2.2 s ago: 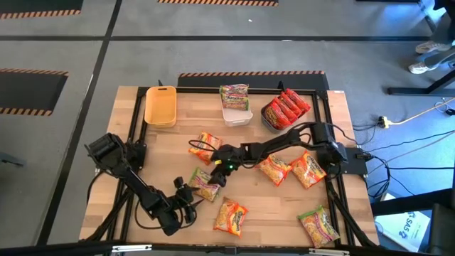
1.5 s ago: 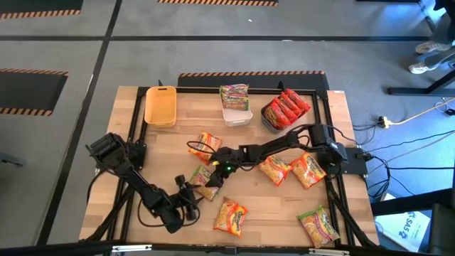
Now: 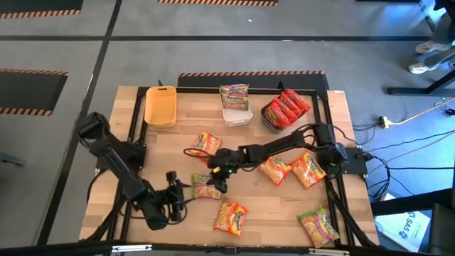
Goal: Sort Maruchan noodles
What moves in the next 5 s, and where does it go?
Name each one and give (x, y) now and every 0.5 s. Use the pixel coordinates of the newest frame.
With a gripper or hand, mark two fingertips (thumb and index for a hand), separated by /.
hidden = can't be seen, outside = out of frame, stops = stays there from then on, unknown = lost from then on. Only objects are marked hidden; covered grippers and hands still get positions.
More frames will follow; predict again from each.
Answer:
green Maruchan noodle packet: (207, 186) (210, 183) (215, 162) (227, 132) (232, 110) (234, 103) (234, 106) stops
robot's left gripper: (192, 187)/(194, 198) (186, 173)/(188, 184) (188, 152)/(191, 162) (196, 158)/(197, 168) (196, 154)/(197, 164) (197, 152)/(198, 163) (197, 153)/(198, 163) (198, 157)/(198, 167) (201, 158)/(201, 168) (205, 166)/(205, 177) (208, 169)/(209, 179)
robot's right gripper: (206, 184)/(207, 181) (210, 180)/(210, 176) (213, 160)/(213, 157) (228, 129)/(229, 125) (238, 100)/(239, 95) (234, 104)/(234, 100) (234, 106)/(234, 99) (237, 110)/(238, 98) (260, 160)/(261, 151) (291, 198)/(292, 197) (318, 229)/(318, 228)

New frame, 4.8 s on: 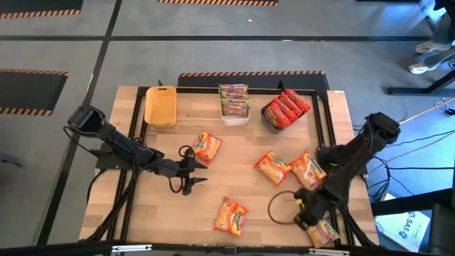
green Maruchan noodle packet: (318, 227) (313, 224) (278, 203) (243, 182) (235, 176) (232, 176) stops
orange Maruchan noodle packet: (274, 169) (274, 169) (272, 167) (266, 161) stops
robot's left gripper: (208, 169)/(207, 179) (209, 168)/(209, 178) (209, 167)/(210, 177) (209, 167)/(210, 177) (221, 167)/(223, 177) (223, 174)/(224, 184) (214, 173)/(215, 184) (218, 178)/(219, 189) (218, 178)/(219, 188) (218, 177)/(220, 187) (222, 177)/(223, 187)
robot's right gripper: (309, 220)/(310, 220) (313, 225)/(313, 224) (274, 202)/(274, 201) (238, 178)/(238, 177) (239, 165)/(239, 164) (247, 178)/(248, 173) (236, 183)/(239, 173) (235, 182)/(241, 172) (232, 180)/(239, 172) (227, 182)/(233, 174) (226, 179)/(230, 174)

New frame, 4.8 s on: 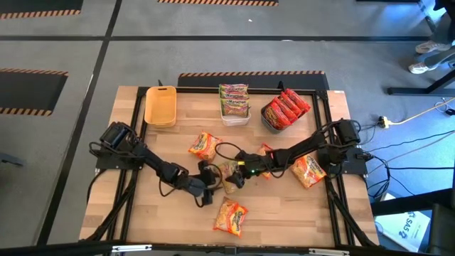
green Maruchan noodle packet: (230, 176) (231, 175) (233, 147) (233, 132) (234, 118) (234, 110) (235, 112) stops
robot's left gripper: (221, 177)/(222, 187) (220, 179)/(220, 189) (202, 174)/(202, 185) (203, 156)/(203, 166) (204, 144)/(204, 154) (204, 141)/(204, 151) (204, 142)/(204, 152) (200, 146)/(201, 155) (196, 144)/(198, 153) (193, 133)/(196, 142) (195, 136)/(199, 142)
robot's right gripper: (225, 180)/(230, 173) (227, 179)/(228, 176) (231, 153)/(233, 149) (235, 105)/(237, 100) (236, 112)/(236, 108) (236, 116)/(236, 110) (239, 116)/(240, 104) (216, 137)/(217, 127) (215, 151)/(215, 145) (212, 155)/(212, 143) (219, 157)/(218, 145)

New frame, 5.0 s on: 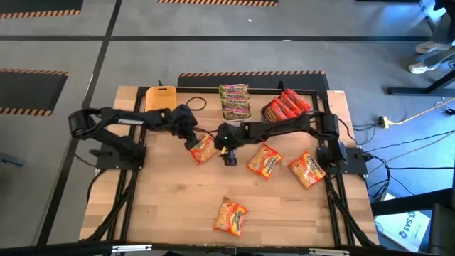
orange Maruchan noodle packet: (204, 149) (204, 151) (203, 154) (203, 153) (196, 145) (186, 120) (170, 101) (162, 98) (163, 97) (167, 94) (167, 95)
hand on the left: outside outside outside outside outside outside outside outside (137, 237)/(131, 232) (142, 230)/(137, 223) (140, 233)/(134, 227)
robot's left gripper: (195, 136)/(199, 142) (199, 141)/(202, 147) (197, 147)/(200, 151) (201, 147)/(202, 149) (199, 145)/(199, 145) (182, 120)/(182, 120) (169, 95)/(169, 95) (163, 94)/(163, 95) (166, 93)/(166, 93) (172, 88)/(171, 89) (170, 81)/(169, 87)

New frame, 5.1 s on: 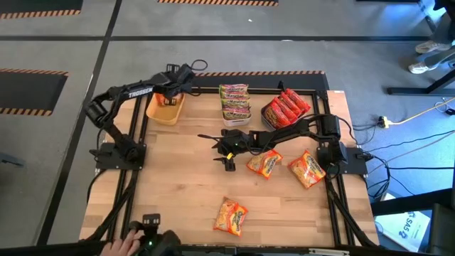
orange Maruchan noodle packet: (264, 161) (264, 161) (264, 161) (264, 161) (264, 161) (242, 164) (232, 168) stops
robot's left gripper: (171, 80)/(171, 86) (193, 96)/(195, 101) (215, 132)/(216, 137) (236, 147)/(236, 153) (239, 152)/(240, 157) (225, 149)/(225, 154) (229, 156)/(229, 161) (227, 158)/(227, 164) (218, 163)/(218, 168) (221, 165)/(221, 171) (221, 165)/(221, 170)
robot's right gripper: (213, 159)/(212, 149) (214, 157)/(214, 146) (243, 167)/(244, 156) (268, 171)/(272, 161) (273, 168)/(278, 159) (249, 163)/(253, 154) (240, 160)/(243, 150) (241, 164)/(246, 157) (237, 164)/(243, 157) (235, 165)/(241, 160) (227, 169)/(233, 165)

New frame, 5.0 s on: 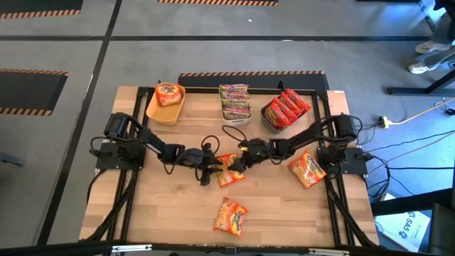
orange Maruchan noodle packet: (229, 170) (229, 170) (229, 170) (229, 169) (229, 169) (228, 168) (229, 166) (230, 163) (230, 162) (230, 159) (230, 158)
robot's left gripper: (221, 165)/(221, 170) (221, 165)/(221, 170) (221, 165)/(221, 170) (221, 165)/(221, 170) (221, 165)/(221, 170) (216, 161)/(216, 167) (218, 157)/(218, 163) (222, 150)/(222, 162) (222, 154)/(222, 166) (220, 150)/(219, 162) (219, 138)/(221, 150)
robot's right gripper: (227, 169)/(233, 165) (225, 170)/(231, 165) (227, 169)/(231, 166) (228, 168)/(230, 166) (229, 167)/(229, 166) (228, 166)/(228, 165) (229, 164)/(229, 163) (230, 159)/(230, 158) stops

